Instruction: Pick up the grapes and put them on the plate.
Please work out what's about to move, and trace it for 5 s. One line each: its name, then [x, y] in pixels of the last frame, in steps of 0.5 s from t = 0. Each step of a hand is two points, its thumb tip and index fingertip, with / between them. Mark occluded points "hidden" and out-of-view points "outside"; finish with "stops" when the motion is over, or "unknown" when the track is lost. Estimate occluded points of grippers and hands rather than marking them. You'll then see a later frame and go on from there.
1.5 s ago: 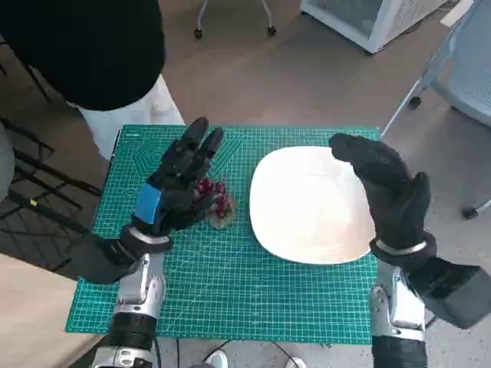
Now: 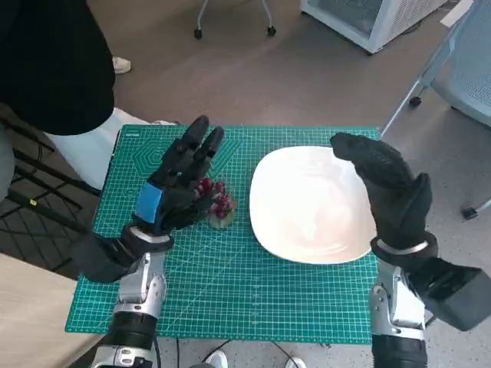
left black-gloved robot hand: [216, 194]/[221, 130] [213, 200]/[215, 130] [210, 207]/[209, 131] [207, 213]/[203, 132] [192, 225]/[196, 147] [198, 224]/[204, 158] [207, 219]/[215, 159] [213, 217]/[221, 163] [215, 217]/[223, 167] [216, 216]/[225, 171] [213, 210]/[224, 172]

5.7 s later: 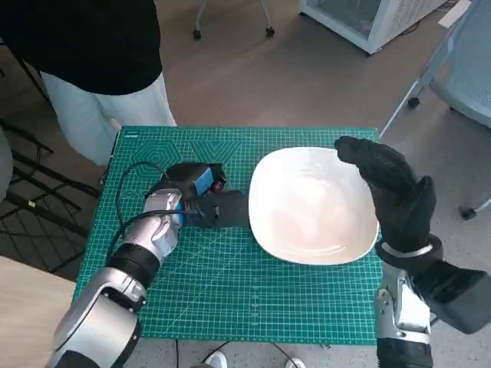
bunch of red grapes: [199, 194] [199, 194] [199, 194] [200, 192] [204, 183] [206, 170] [220, 167] [261, 170] [298, 175] [316, 184] [317, 190]
left black-gloved robot hand: [210, 204]/[221, 177] [210, 204]/[220, 178] [210, 204]/[220, 179] [211, 201]/[222, 177] [213, 190]/[228, 166] [211, 177]/[232, 149] [225, 175]/[249, 147] [267, 178]/[290, 154] [305, 182]/[328, 160] [324, 189]/[348, 167] [328, 195]/[354, 170]
right black-gloved robot hand: [427, 178]/[336, 143] [426, 178]/[335, 143] [425, 178]/[335, 143] [425, 177]/[335, 143] [428, 175]/[336, 140] [430, 174]/[338, 138] [434, 176]/[341, 138] [448, 180]/[350, 138] [462, 185]/[360, 139] [473, 192]/[371, 143] [476, 195]/[374, 143]

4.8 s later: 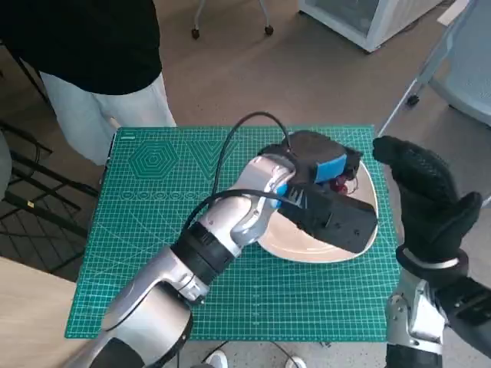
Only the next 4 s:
bunch of red grapes: [320, 186] [314, 195] [313, 205] [313, 215] stops
left black-gloved robot hand: [328, 192]/[353, 170] [328, 200]/[355, 169] [330, 200]/[361, 160] [332, 201]/[367, 152] [325, 193]/[355, 130] [282, 159]/[276, 83] [221, 177]/[212, 112] [219, 186]/[212, 120] [218, 190]/[213, 123]
right black-gloved robot hand: [476, 195]/[374, 143] [476, 195]/[374, 143] [474, 195]/[372, 143] [471, 195]/[370, 143] [466, 194]/[367, 144] [465, 193]/[366, 143] [462, 187]/[363, 139] [458, 182]/[359, 136] [455, 182]/[357, 136]

